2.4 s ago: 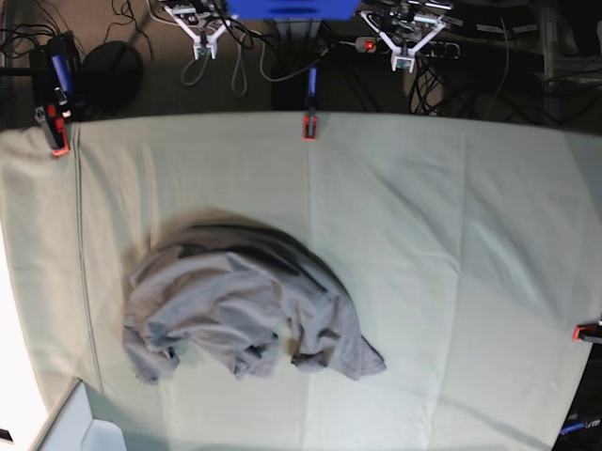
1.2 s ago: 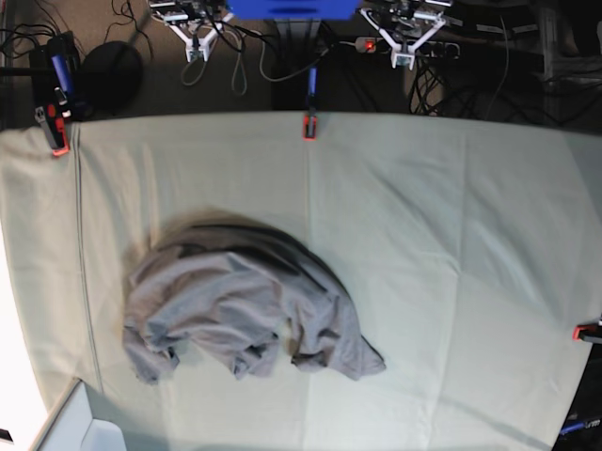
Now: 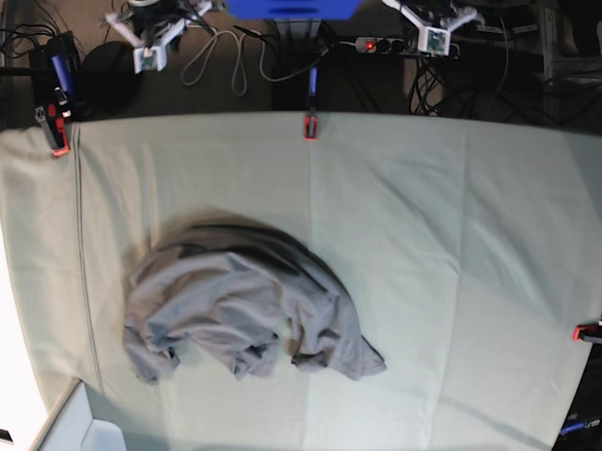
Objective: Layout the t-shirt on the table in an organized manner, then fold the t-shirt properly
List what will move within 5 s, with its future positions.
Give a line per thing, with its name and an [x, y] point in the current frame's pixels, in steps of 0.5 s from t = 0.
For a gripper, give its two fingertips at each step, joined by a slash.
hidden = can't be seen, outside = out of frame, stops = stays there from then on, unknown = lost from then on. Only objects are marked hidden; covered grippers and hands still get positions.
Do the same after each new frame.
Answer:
grey t-shirt: [243, 301] [243, 301] [243, 301] [243, 301] [276, 285] [320, 263] [362, 243] stops
robot's left gripper: [413, 45]/[413, 45] [442, 153]/[439, 153] [448, 272]/[417, 276] [374, 299]/[346, 303] [357, 298]/[336, 302] [404, 286]/[402, 286] [532, 188]/[531, 188] [568, 188]/[545, 221] [518, 287]/[473, 303] [504, 284]/[456, 287] [506, 261]/[460, 264]
robot's right gripper: [175, 44]/[173, 45] [179, 135]/[178, 135] [197, 158]/[171, 161] [199, 149]/[172, 153] [199, 149]/[172, 153] [200, 149]/[173, 152] [223, 151]/[196, 158] [236, 152]/[208, 159] [234, 145]/[206, 153] stops

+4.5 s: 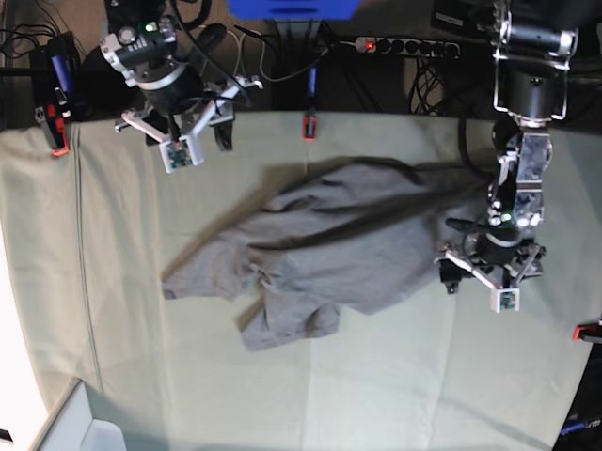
grey t-shirt: [362, 243] [362, 243] [364, 244] [362, 249] [350, 278] [345, 290] [344, 290] [344, 290] [344, 290] [369, 285] [404, 260]
robot's left gripper: [503, 284]/[455, 287] [504, 260]/[461, 263] [482, 279]/[481, 279] [497, 336]/[496, 336] [492, 447]/[492, 447] [489, 407]/[456, 417] [511, 293]/[485, 309] [502, 295]/[477, 310] [488, 296]/[487, 296] [533, 268]/[532, 269] outside
robot's right gripper: [230, 144]/[202, 152] [232, 149]/[204, 157] [232, 150]/[205, 157] [233, 149]/[206, 157] [233, 148]/[206, 155] [233, 147]/[206, 154] [231, 149]/[204, 156] [231, 138]/[204, 146] [227, 120]/[200, 127] [201, 141]/[174, 147] [204, 191]/[177, 198]

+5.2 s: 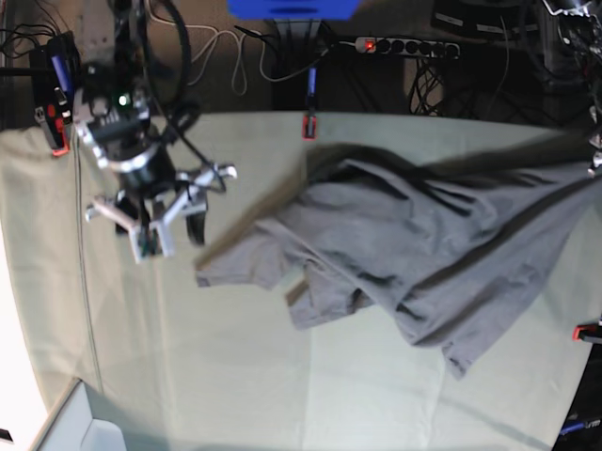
grey t-shirt: [419, 245] [419, 245] [419, 245] [419, 247] [417, 258] [410, 275] [414, 278] [410, 278] [409, 280] [409, 280] [400, 310]
robot's left gripper: outside outside outside outside outside outside [593, 221]/[593, 221] [595, 209]/[594, 210] outside outside outside
robot's right gripper: [202, 236]/[174, 243] [229, 258]/[196, 273] [229, 265]/[198, 277] [221, 263]/[219, 264] [194, 383]/[192, 383] outside outside [274, 383]/[235, 397] [316, 207]/[282, 224] [331, 216]/[307, 227] [298, 294]/[296, 295]

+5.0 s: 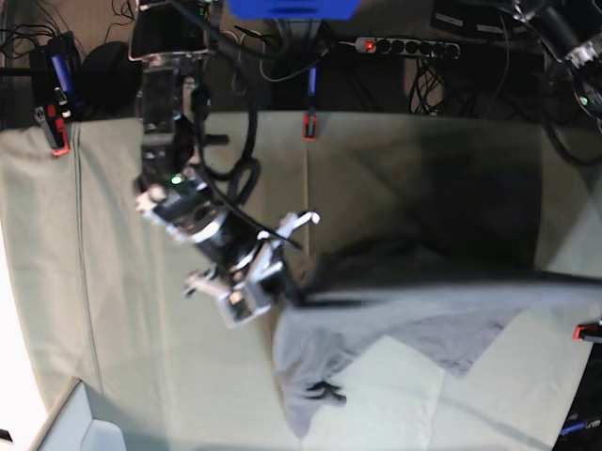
grey t-shirt: [400, 310] [400, 288] [392, 284] [390, 280] [390, 279] [390, 279] [390, 280] [398, 280] [385, 268] [385, 239] [382, 232]
robot's left gripper: outside outside outside outside outside outside outside outside [575, 219]/[575, 220] [570, 167]/[569, 168] [578, 139]/[577, 140]
robot's right gripper: [298, 294]/[296, 295] [301, 327]/[299, 329] [305, 291]/[274, 309] [278, 186]/[250, 196] [319, 156]/[293, 167] [342, 149]/[316, 162] [339, 161]/[323, 168] [280, 228]/[279, 229] [115, 226]/[113, 227] [199, 138]/[197, 138] [204, 119]/[203, 120]

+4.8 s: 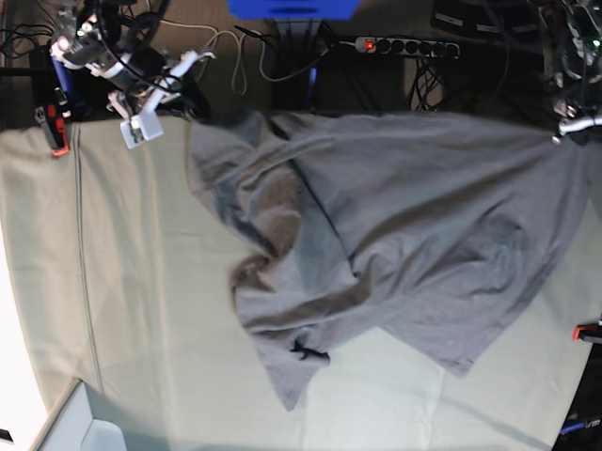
grey t-shirt: [384, 232] [381, 232] [375, 252] [337, 343] [280, 396] [278, 412] [263, 357] [282, 289] [284, 268] [284, 262] [285, 257]
robot's left gripper: [583, 138]/[583, 139] [573, 138]/[572, 139] [589, 199]/[589, 200] [546, 424]/[545, 424] outside outside [480, 395]/[479, 395] [525, 225]/[524, 225] [517, 186]/[516, 186] [533, 171]/[532, 171] [537, 147]/[519, 163]
robot's right gripper: [207, 113]/[206, 114] [204, 119]/[203, 120] [190, 181]/[189, 181] [132, 408]/[130, 408] outside outside [66, 358]/[64, 358] [74, 183]/[73, 183] [75, 141]/[74, 141] [78, 130]/[76, 130] [83, 124]/[82, 124]

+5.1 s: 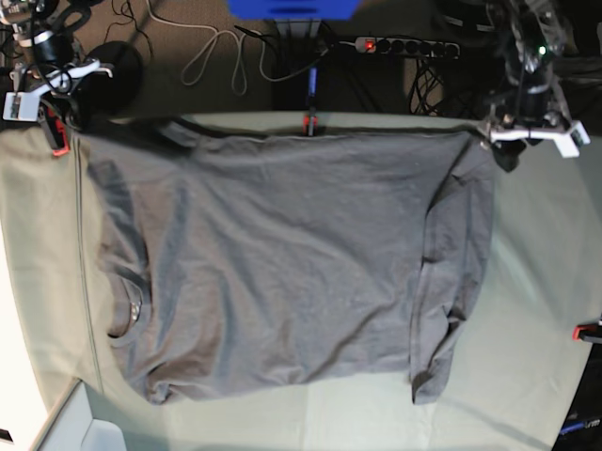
grey t-shirt: [285, 256] [285, 256] [285, 256] [285, 256] [285, 256] [285, 256] [285, 256] [286, 256] [287, 256] [290, 255] [295, 264]
robot's left gripper: [531, 144]/[508, 165] [517, 139]/[494, 163] [506, 144]/[493, 157] [538, 143]/[538, 143] [537, 154]/[533, 160] [517, 141]/[503, 161] [484, 155]/[479, 159] [495, 163]/[493, 165] [497, 164]/[496, 165] [504, 166]/[503, 168] [557, 194]/[555, 195]
robot's right gripper: [85, 124]/[79, 124] [91, 125]/[73, 124] [89, 125]/[71, 124] [102, 128]/[84, 124] [112, 137]/[87, 130] [110, 136]/[85, 130] [110, 137]/[85, 131] [118, 154]/[93, 147] [141, 154]/[115, 149] [139, 149]/[138, 149] [82, 192]/[80, 192]

